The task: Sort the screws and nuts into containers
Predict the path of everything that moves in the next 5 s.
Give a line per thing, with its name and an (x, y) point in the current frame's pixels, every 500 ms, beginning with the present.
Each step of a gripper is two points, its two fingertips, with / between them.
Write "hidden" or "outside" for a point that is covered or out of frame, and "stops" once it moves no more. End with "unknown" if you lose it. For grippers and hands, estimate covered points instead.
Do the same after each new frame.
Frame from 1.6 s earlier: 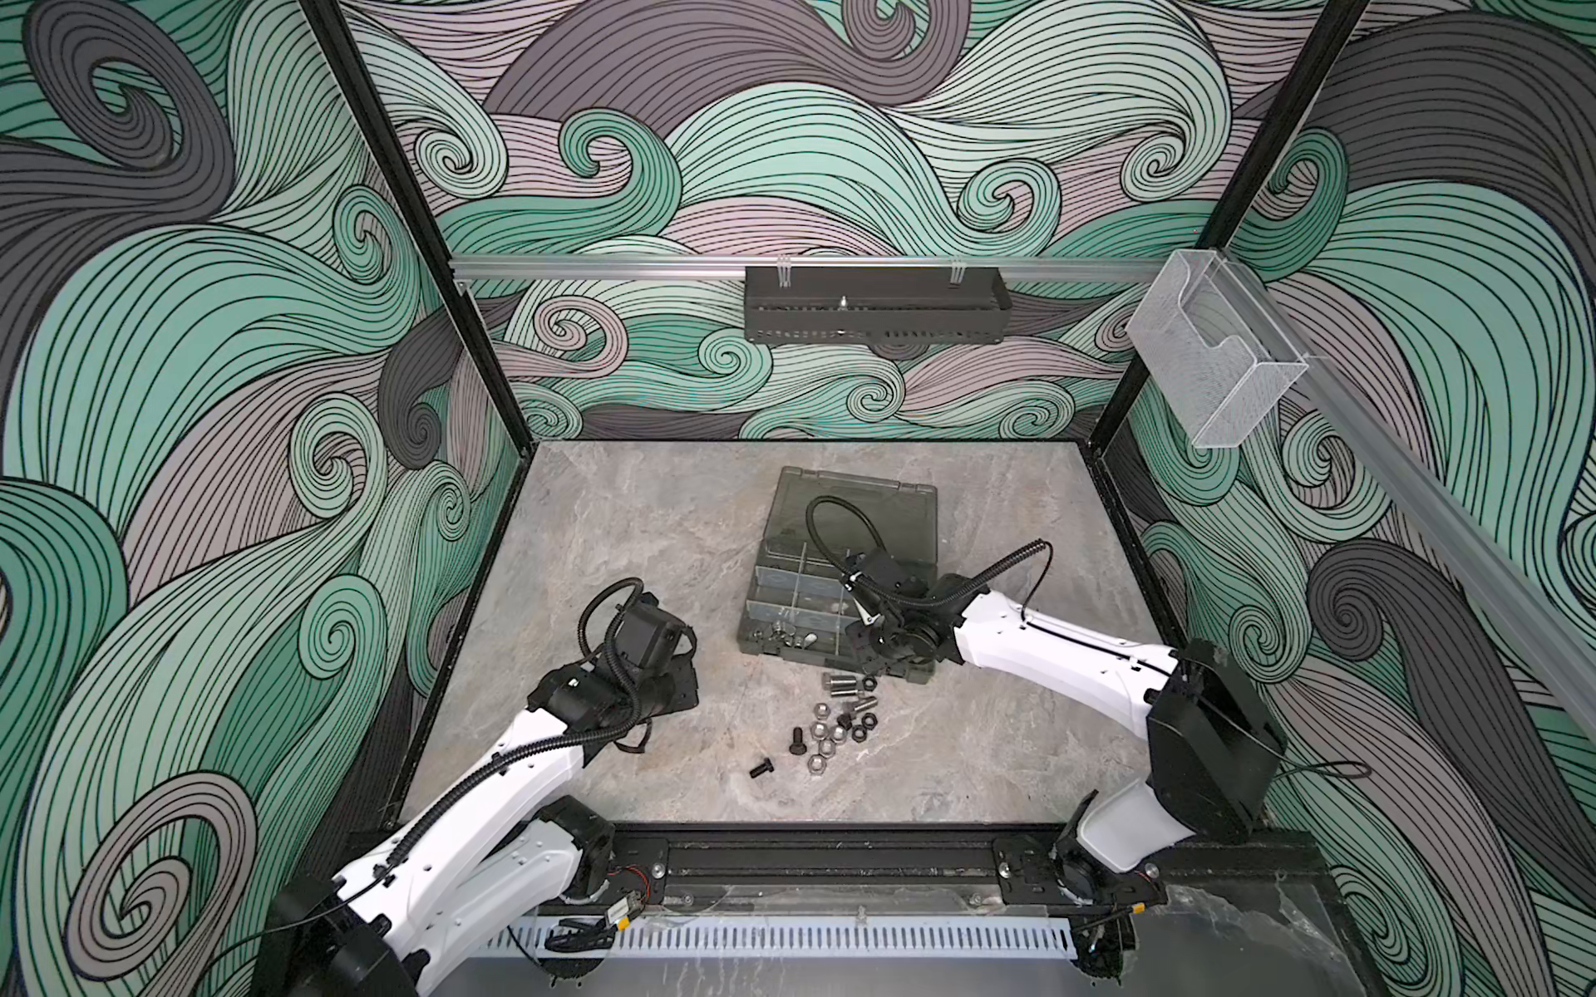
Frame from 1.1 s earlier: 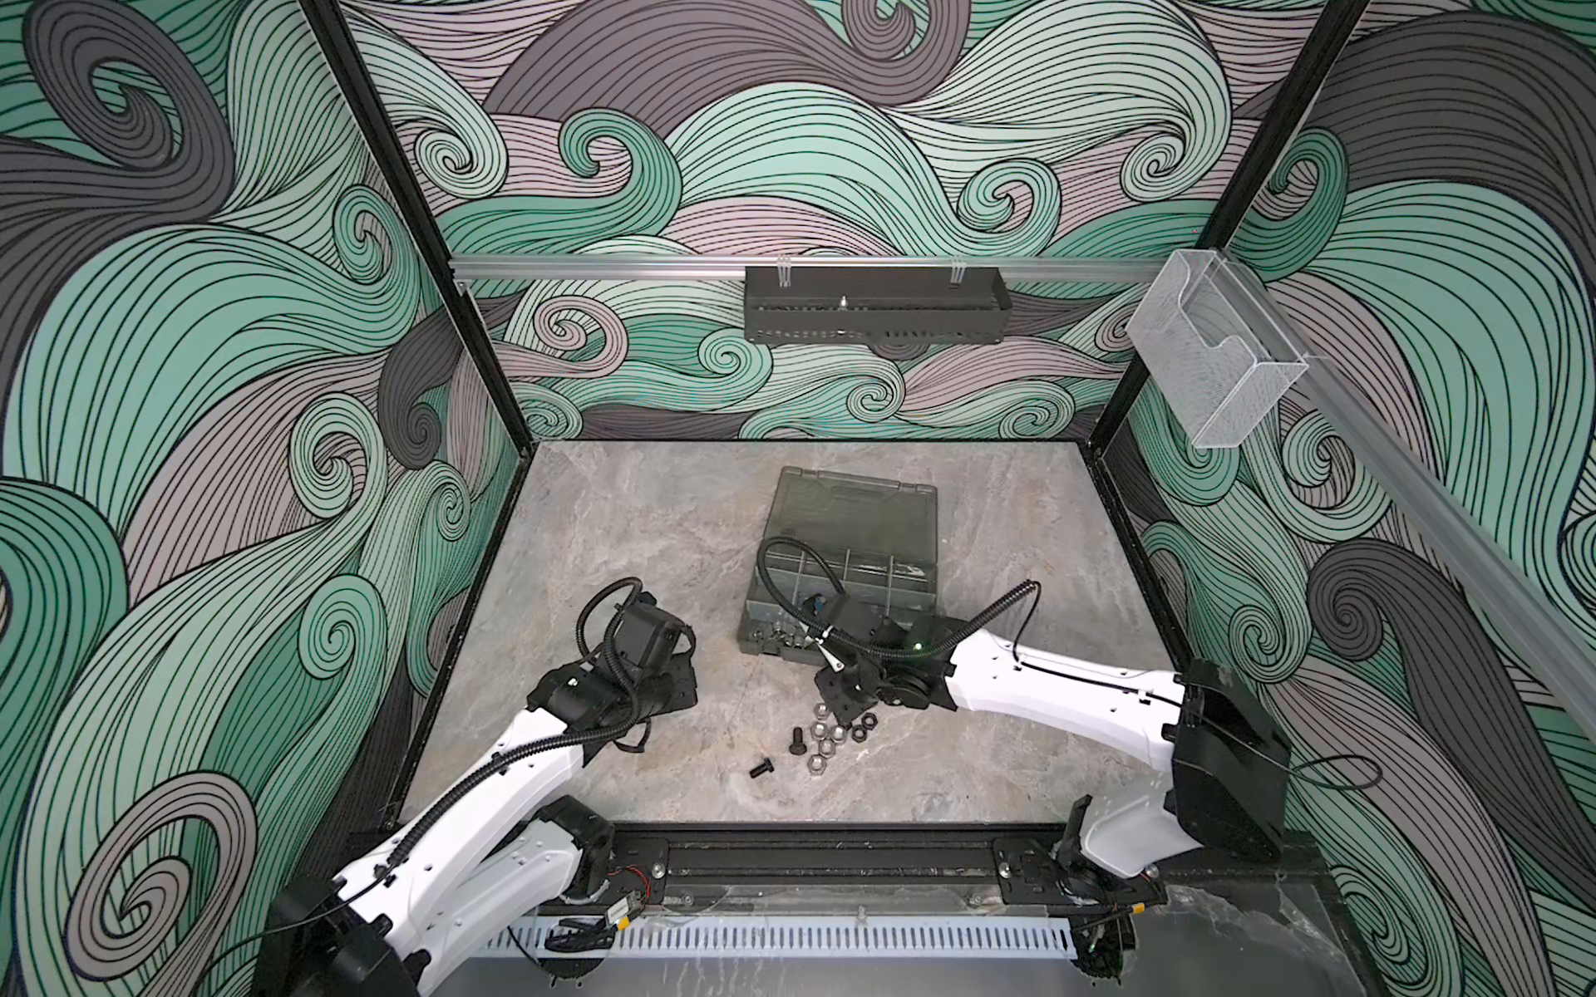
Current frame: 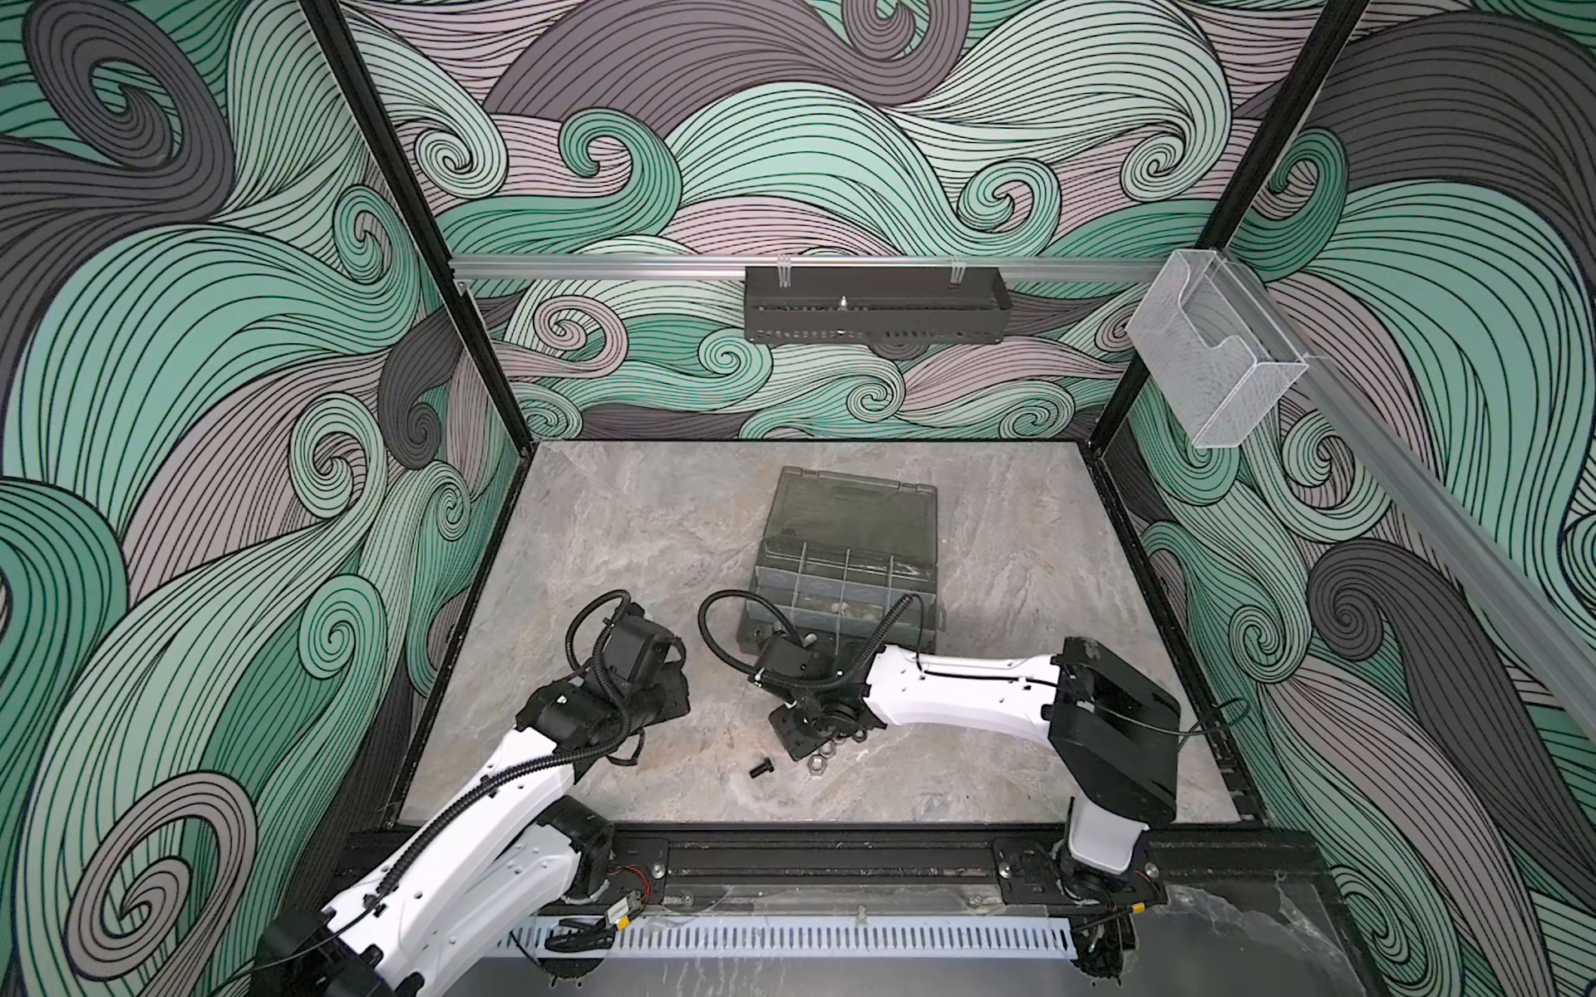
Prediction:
robot's left gripper: (659, 691)/(685, 683) (657, 696)/(683, 688) (658, 696)/(684, 688) (658, 696)/(684, 688) (659, 697)/(685, 689) (662, 699)/(688, 690) (665, 701)/(691, 693) (672, 709)/(697, 702) (693, 721)/(719, 720) (727, 739)/(752, 749) (755, 756)/(776, 771)
robot's right gripper: (788, 737)/(805, 726) (788, 739)/(805, 728) (791, 743)/(805, 734) (795, 737)/(802, 732) (843, 642)/(850, 640) (870, 638)/(885, 632) (870, 643)/(890, 637) (886, 647)/(908, 641) (900, 661)/(923, 656) stops

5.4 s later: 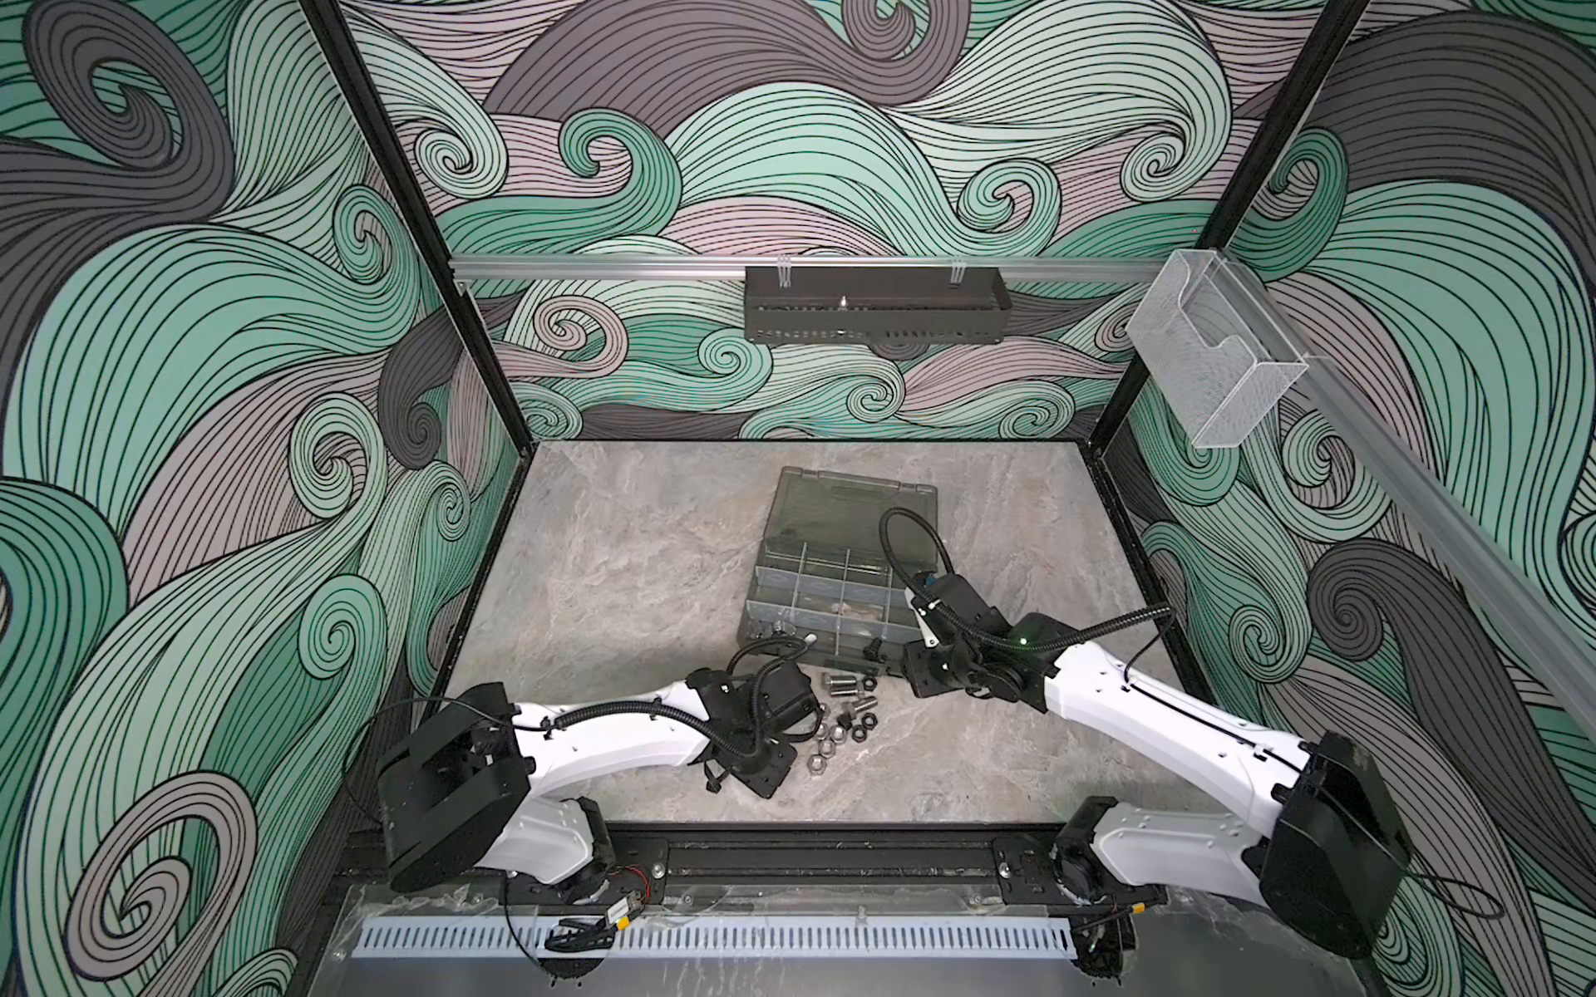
robot's left gripper: (756, 762)/(776, 777) (754, 764)/(775, 778) (758, 768)/(775, 779) (764, 770)/(773, 775) (788, 733)/(797, 738) (855, 628)/(864, 632) (867, 629)/(877, 635) (861, 626)/(878, 634) (828, 621)/(846, 628) (755, 644)/(774, 648) (726, 664)/(746, 666)
robot's right gripper: (903, 668)/(928, 663) (905, 674)/(930, 668) (907, 673)/(933, 668) (909, 670)/(934, 665) (913, 663)/(939, 658) (939, 669)/(966, 665) (951, 675)/(979, 671) (951, 676)/(980, 672) (950, 680)/(979, 676) (935, 687)/(962, 684) (920, 695)/(946, 691)

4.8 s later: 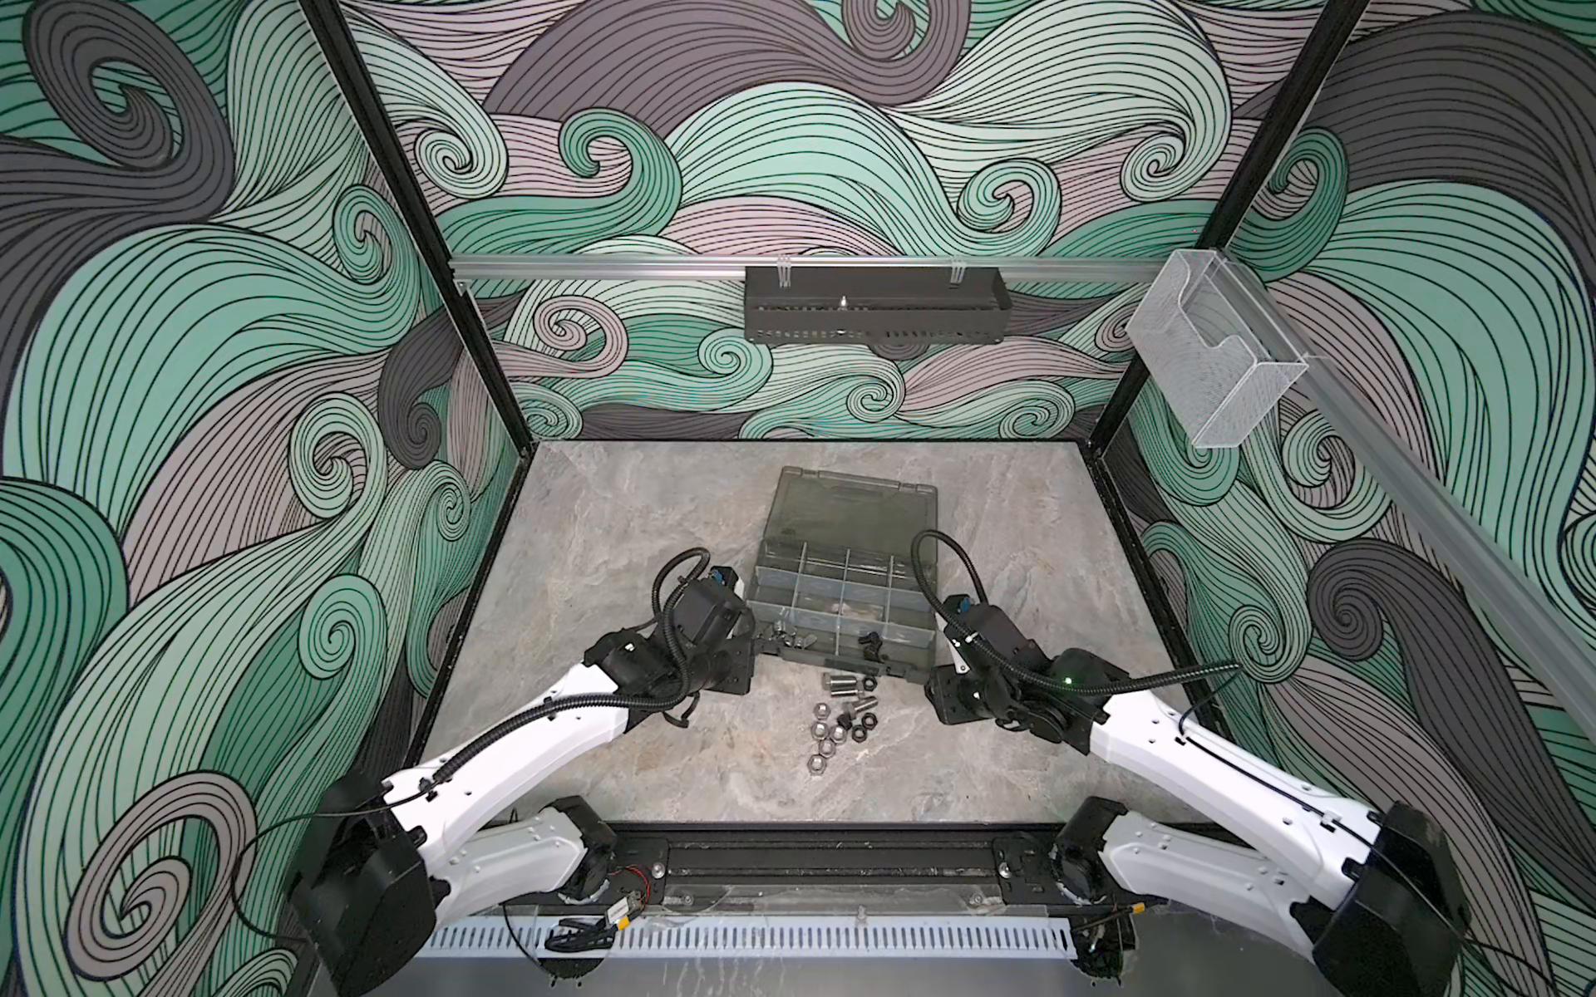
robot's left gripper: (733, 656)/(752, 659) (724, 665)/(744, 666) (720, 672)/(740, 672) (720, 671)/(740, 671) (717, 674)/(737, 674) (717, 674)/(737, 674) (716, 675)/(736, 675) stops
robot's right gripper: (926, 692)/(952, 688) (913, 702)/(939, 696) (896, 712)/(922, 705) (864, 717)/(890, 708) (865, 723)/(889, 715) (856, 718)/(877, 710) (864, 720)/(883, 714) (870, 722)/(884, 718) (888, 626)/(903, 623) (904, 605)/(917, 602) (900, 608)/(924, 602)

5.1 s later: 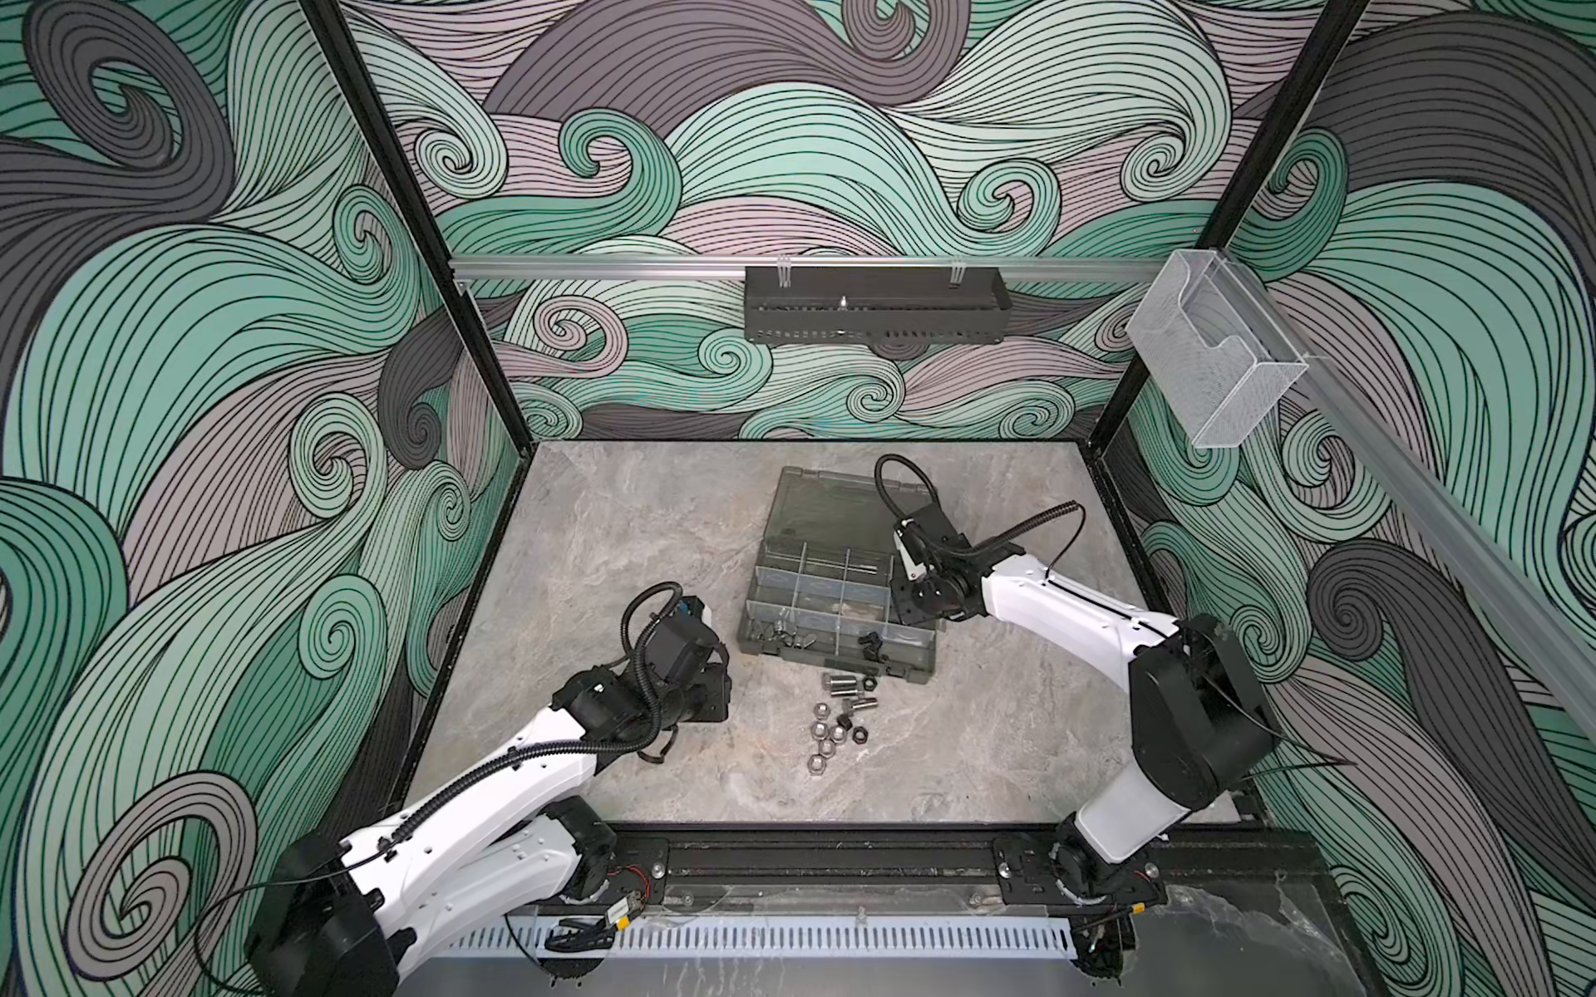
robot's right gripper: (899, 605)/(924, 600) (908, 612)/(933, 606) (894, 655)/(919, 648) (874, 719)/(898, 709) (863, 744)/(887, 733) (854, 744)/(878, 733) (849, 739)/(865, 731) (857, 722)/(870, 716) (900, 617)/(913, 614) (902, 606)/(927, 600) (902, 597)/(928, 591)

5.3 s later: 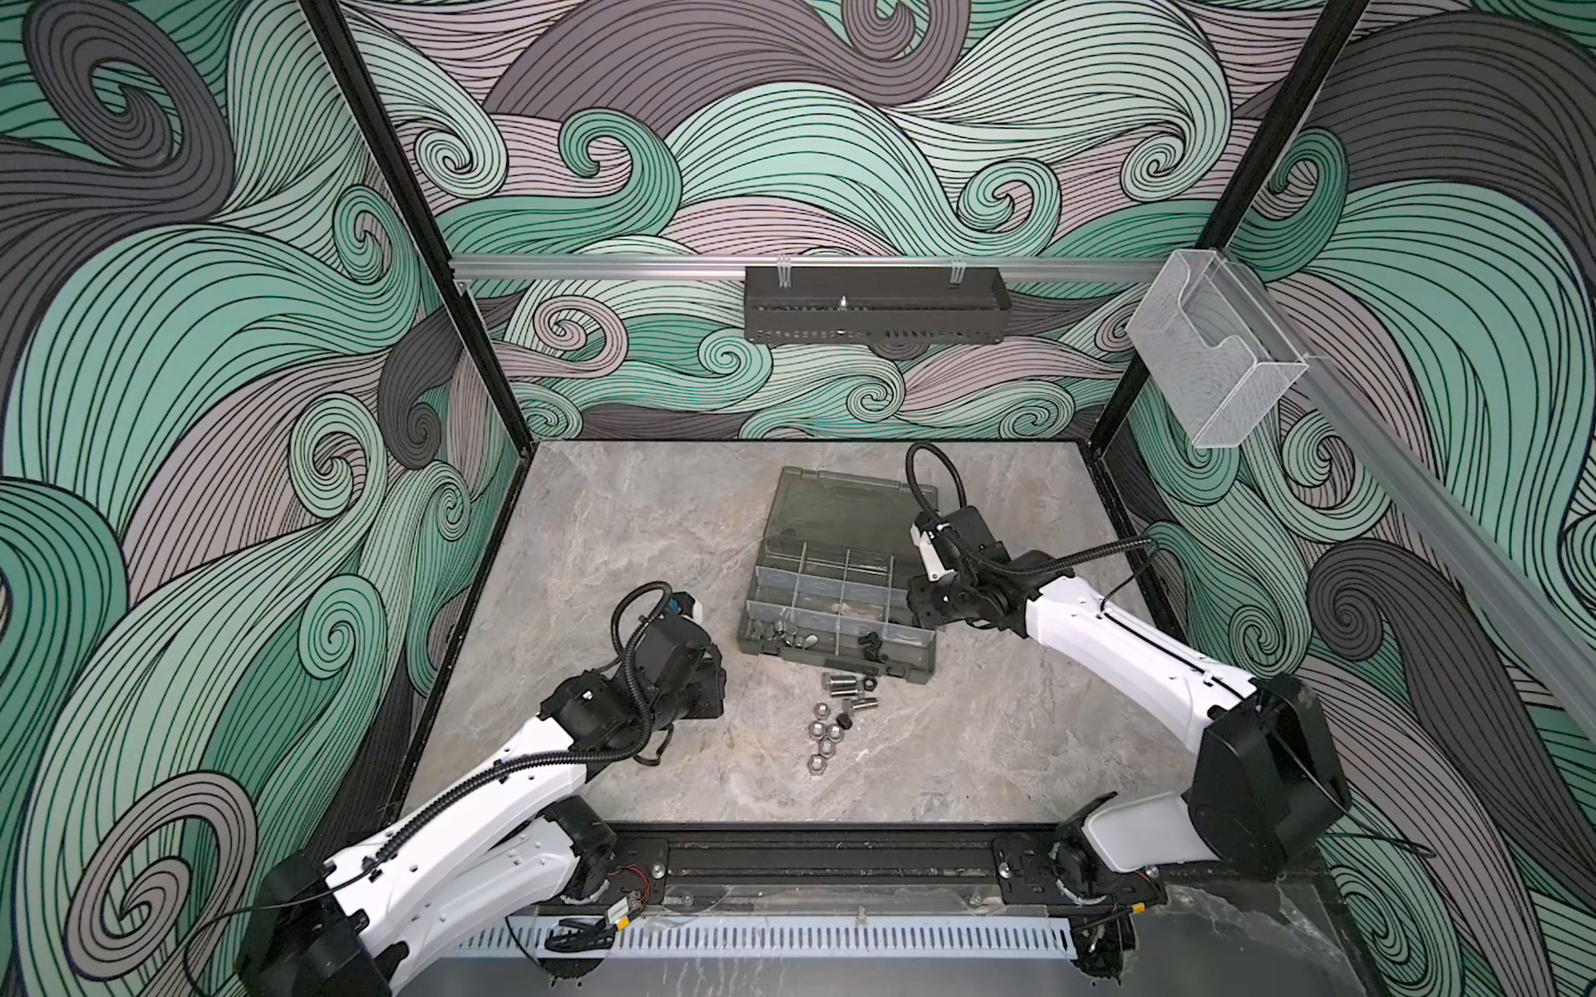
robot's right gripper: (909, 602)/(935, 596) (893, 633)/(918, 625) (868, 676)/(891, 666) (847, 709)/(866, 699) (839, 721)/(855, 713) (840, 727)/(853, 720) (838, 723)/(845, 719) (846, 714)/(854, 710) (848, 719)/(855, 715) stops

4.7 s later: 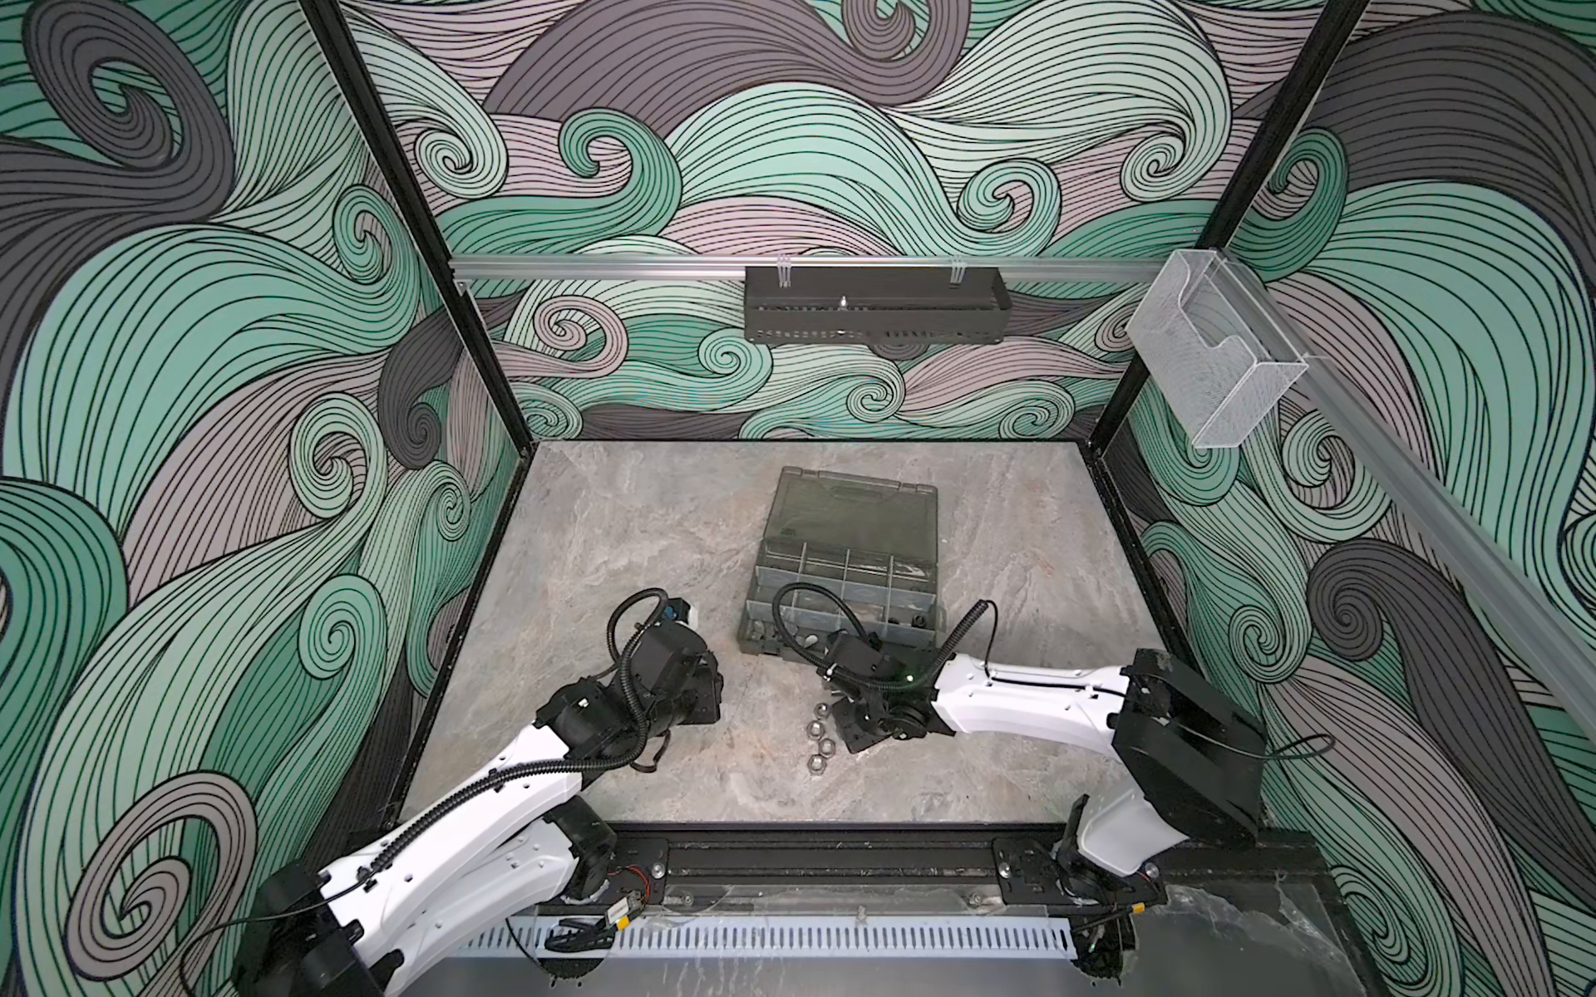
robot's right gripper: (848, 725)/(860, 720) (855, 723)/(869, 717) (861, 722)/(869, 718) (869, 670)/(878, 667) (910, 611)/(919, 609) (907, 606)/(926, 602) (909, 619)/(927, 614) (901, 682)/(919, 677) (879, 697)/(897, 692) (864, 691)/(883, 685) (861, 685)/(878, 680)

